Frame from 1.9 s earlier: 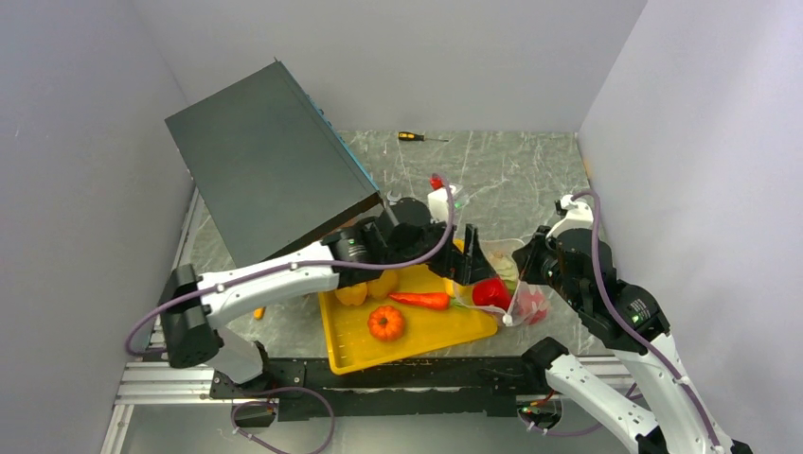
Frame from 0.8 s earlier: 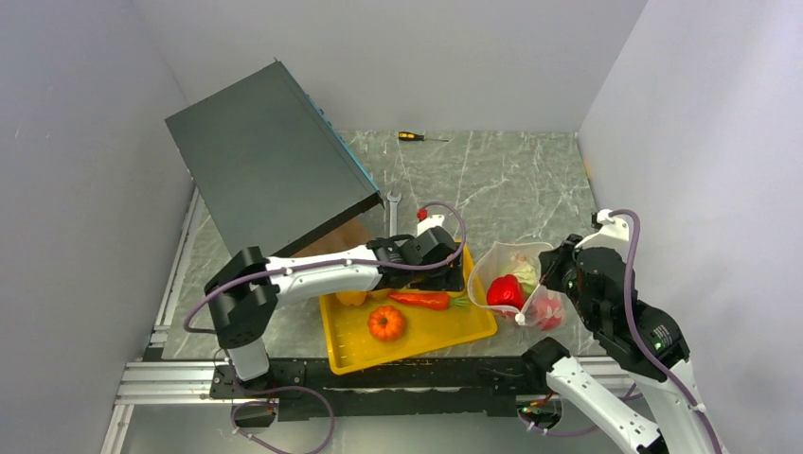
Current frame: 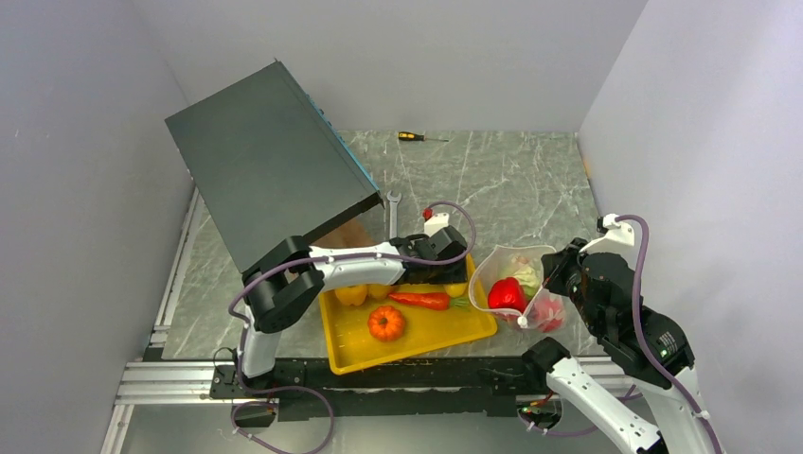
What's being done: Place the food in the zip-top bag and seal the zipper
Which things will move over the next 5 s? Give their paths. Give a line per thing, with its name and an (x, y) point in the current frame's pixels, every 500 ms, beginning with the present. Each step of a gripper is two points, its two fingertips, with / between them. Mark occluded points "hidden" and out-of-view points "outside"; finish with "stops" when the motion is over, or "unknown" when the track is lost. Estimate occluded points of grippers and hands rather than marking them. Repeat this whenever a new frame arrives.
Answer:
yellow banana-shaped squash: (433, 286) (433, 287) (456, 264) (487, 286) (506, 292) (512, 283) (517, 286) (523, 297) stops
red bell pepper: (506, 296) (506, 296) (506, 296) (508, 298) (514, 300) (501, 298) (490, 296) stops
pale green cabbage: (522, 277) (522, 277) (522, 277) (522, 277) hidden hidden hidden (504, 273) stops
robot's left gripper: (439, 277)/(464, 276) (440, 276)/(459, 277) (444, 266)/(461, 270) (474, 287)/(486, 294) (499, 296)/(512, 299) (500, 283)/(513, 279) (492, 281)/(518, 271) (480, 269)/(507, 266) (446, 258)/(474, 264) (399, 275)/(433, 297) (378, 273)/(406, 295)
robot's right gripper: (546, 255)/(546, 255) (546, 256)/(546, 256) (545, 256)/(545, 256) (539, 254)/(539, 254) (531, 252)/(531, 253) (526, 254)/(527, 254) stops

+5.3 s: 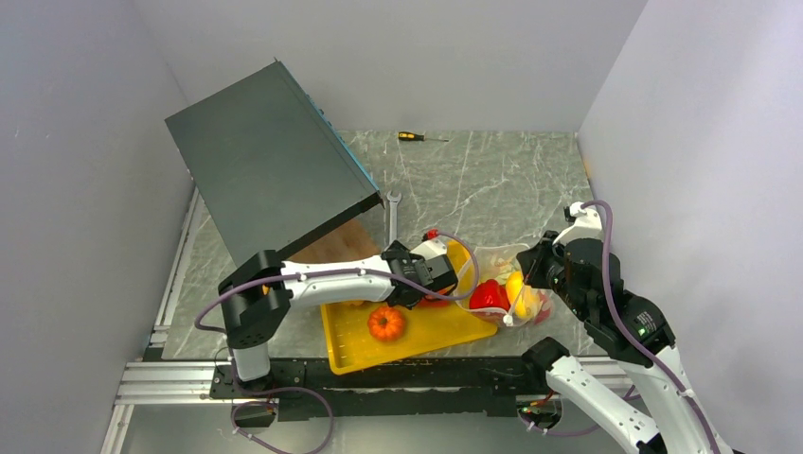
clear zip-top bag: (506, 287) (506, 287) (506, 287) (506, 287) (506, 287) (506, 287) (506, 287) (506, 287) (507, 287) (509, 283) (518, 272)
round yellow-orange fruit: hidden hidden hidden (469, 275) (488, 281) (499, 283) (505, 282) (508, 283) (509, 283) (517, 278) (531, 264)
red bell pepper: (488, 297) (488, 297) (488, 297) (488, 297) (488, 299) (489, 301) (488, 301) (487, 299) (487, 299) (498, 296) (524, 291)
pale green cabbage: (504, 273) (504, 273) (504, 273) (504, 273) hidden hidden hidden hidden (502, 272) (493, 275) (474, 282)
pinkish-red fruit: (537, 310) (537, 310) (537, 310) (537, 310) (537, 310) (537, 310) (537, 310) (537, 310) (537, 310) (525, 310) (501, 311)
robot's left gripper: (377, 272)/(400, 290) (375, 276)/(393, 292) (380, 276)/(395, 289) (428, 265)/(444, 278) (471, 285)/(482, 298) (484, 280)/(500, 290) (482, 266)/(510, 281) (443, 257)/(472, 277) (440, 286)/(462, 297) (477, 287)/(477, 287) (512, 277)/(512, 277)
robot's right gripper: (520, 254)/(520, 254) (520, 254)/(520, 254) (520, 254)/(520, 254) (520, 254)/(520, 254) (520, 254)/(520, 254) (520, 254)/(520, 254) (520, 254)/(520, 254) (519, 254)/(520, 254) (520, 254)/(520, 254) (524, 254)/(525, 254) (552, 249)/(552, 249)

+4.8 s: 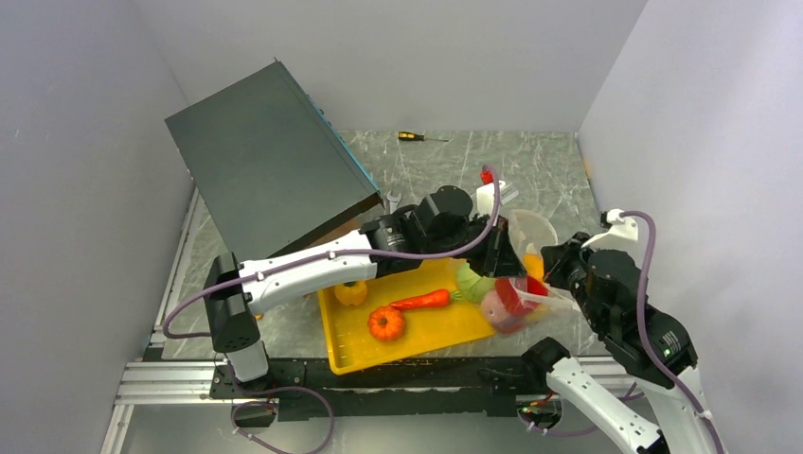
clear zip-top bag: (512, 275) (532, 267) (526, 276) (519, 285) (511, 285) (509, 287) stops
yellow banana-shaped squash: hidden (550, 287) (543, 293) (535, 298) (529, 297) (527, 300) stops
round yellow-orange fruit: (532, 267) (530, 258) (523, 268) (517, 277) (509, 274) (506, 276) stops
small orange pumpkin: (386, 324) (386, 324) (386, 324) (386, 324) (386, 324) (386, 324) (386, 324) (386, 323) (385, 321) (414, 303) (473, 268)
red bell pepper: (522, 291) (529, 292) (522, 301) (515, 310) (508, 306) (503, 309) stops
pinkish-red fruit: (501, 311) hidden hidden (545, 315) (538, 310) stops
robot's left gripper: (524, 271)/(524, 271) (514, 271)/(514, 271) (512, 276)/(512, 276) (458, 270)/(490, 284) (398, 285)/(434, 300) (376, 309)/(413, 325) (367, 311)/(403, 327) (367, 313)/(400, 329) (373, 313)/(399, 327) (394, 297)/(422, 313) (455, 261)/(481, 279)
robot's right gripper: (545, 247)/(545, 247) (547, 250)/(547, 250) (546, 255)/(546, 255) (539, 256)/(540, 257) (532, 257)/(532, 257) (527, 258)/(527, 258) (526, 258)/(526, 258) (524, 260)/(524, 260) (522, 260)/(523, 260) stops

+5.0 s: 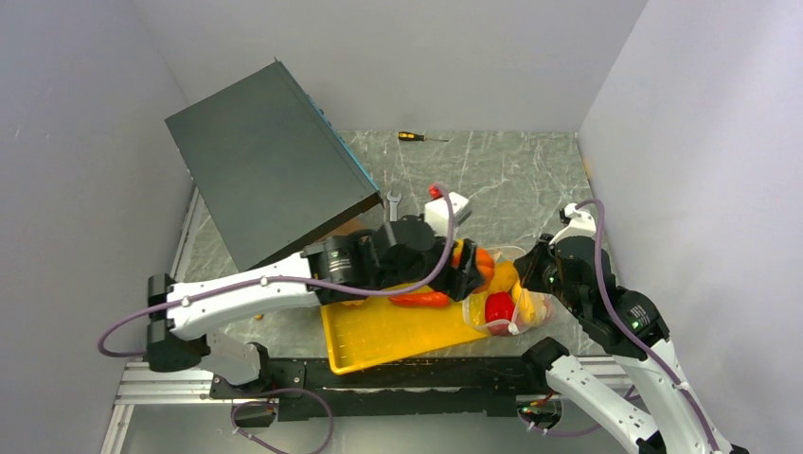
clear zip-top bag: (508, 291) (508, 291) (508, 291) (508, 291) (508, 291) (506, 261) (498, 216) (483, 203) stops
yellow banana-shaped squash: (524, 302) (525, 303) (527, 303) (527, 304) (528, 305) (527, 276) (519, 226) (502, 207) (498, 207) stops
round yellow-orange fruit: (503, 277) (504, 277) (504, 277) (504, 276) (504, 276) (504, 276) hidden (460, 203) (453, 206) stops
small orange pumpkin: (474, 267) (496, 274) (499, 278) (497, 284) (496, 289) (502, 257) (501, 206) (481, 192) (476, 194) stops
red bell pepper: (499, 311) (499, 311) (499, 312) (499, 313) (500, 315) (506, 286) (505, 236) (491, 221) stops
pale green cabbage: hidden hidden hidden hidden hidden hidden (472, 242) (449, 222) stops
pinkish-red fruit: (538, 310) (538, 310) (538, 310) (538, 310) (538, 310) (515, 287) (491, 249) (480, 234) stops
robot's left gripper: (456, 260)/(483, 279) (479, 268)/(506, 284) (478, 261)/(513, 279) (453, 267)/(481, 281) (452, 291)/(468, 298) (482, 276)/(482, 276) (476, 198)/(476, 198) (463, 195)/(463, 195) stops
robot's right gripper: (517, 261)/(517, 261) (517, 259)/(517, 259) (517, 259)/(517, 259) (517, 259)/(518, 259) (519, 261)/(519, 261) (527, 243)/(527, 243) (533, 176)/(534, 176) (493, 175)/(493, 175) (496, 176)/(524, 183) (537, 199)/(561, 213) (518, 210)/(542, 214)

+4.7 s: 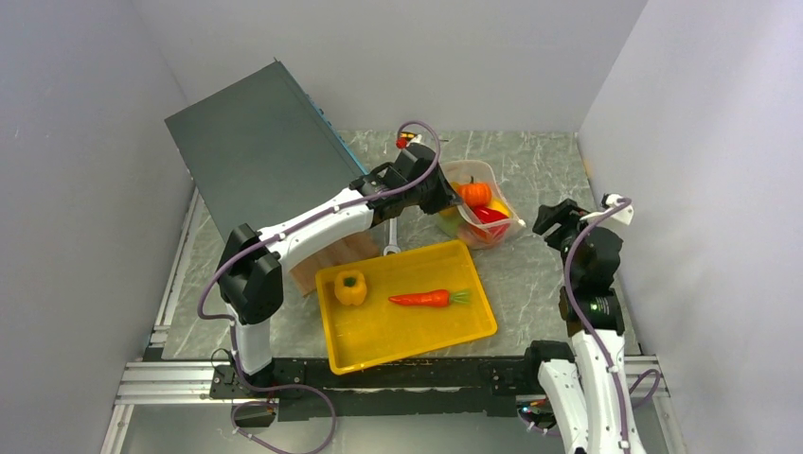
small orange pumpkin: (476, 194) (473, 191) (473, 191) (473, 191) (473, 190) (472, 190) hidden hidden hidden (455, 194) (455, 195)
pinkish-red fruit: (476, 235) (479, 235) (479, 235) (479, 235) (480, 235) (480, 235) (482, 235) (485, 237) (489, 239) stops
robot's left gripper: (460, 200)/(460, 200) (463, 197)/(463, 197) (463, 197)/(463, 197) (464, 197)/(464, 197) (466, 196)/(466, 196) (456, 198)/(464, 196) (467, 152)/(495, 183) (487, 171)/(492, 203) (505, 171)/(504, 198) (505, 189)/(502, 209) (503, 193)/(501, 205)
robot's right gripper: (543, 206)/(568, 218) (514, 204)/(537, 211) (511, 206)/(529, 208) (516, 203)/(531, 199) (513, 204)/(518, 201) (514, 201)/(514, 201) (507, 197)/(507, 197) (503, 199)/(503, 199) (499, 201)/(499, 201) stops

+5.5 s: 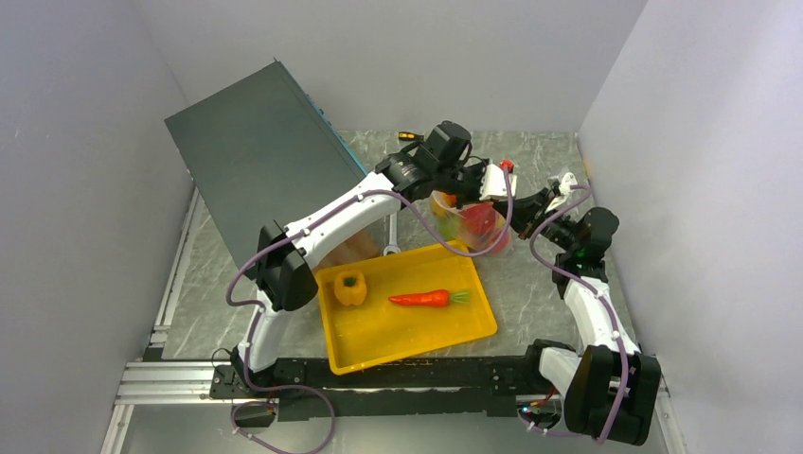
clear zip-top bag: (472, 218) (464, 215) (457, 213) (457, 212) (457, 212) (458, 212) (461, 213) (458, 213) (451, 212) stops
round yellow-orange fruit: (442, 204) (438, 203) (435, 201) (431, 203) (427, 206) hidden hidden hidden (420, 212) stops
small orange pumpkin: (454, 196) (449, 195) (443, 195) (438, 195) stops
red bell pepper: (477, 218) (464, 213) (452, 207) (444, 210) (442, 211) (442, 211) (444, 212) (441, 214) (436, 217) stops
pinkish-red fruit: (492, 240) (487, 235) (482, 230) (485, 230) (484, 229) (484, 229) (485, 230) (481, 230) (472, 228) stops
robot's left gripper: (497, 199)/(497, 199) (485, 197)/(485, 197) (474, 188)/(474, 188) (476, 188)/(476, 188) (475, 190)/(475, 190) (471, 194)/(471, 194) (470, 194)/(470, 194) (459, 188)/(459, 188) (462, 185)/(462, 185) (463, 188)/(463, 188) (462, 194)/(462, 194)
robot's right gripper: (493, 203)/(494, 203) (499, 198)/(499, 197) (484, 200)/(506, 184) (463, 205)/(470, 195) (462, 194)/(462, 194) (467, 196)/(467, 196) (476, 196)/(476, 196) (470, 203)/(484, 191) (460, 195)/(468, 184) (457, 189)/(458, 189) (461, 194)/(461, 194)

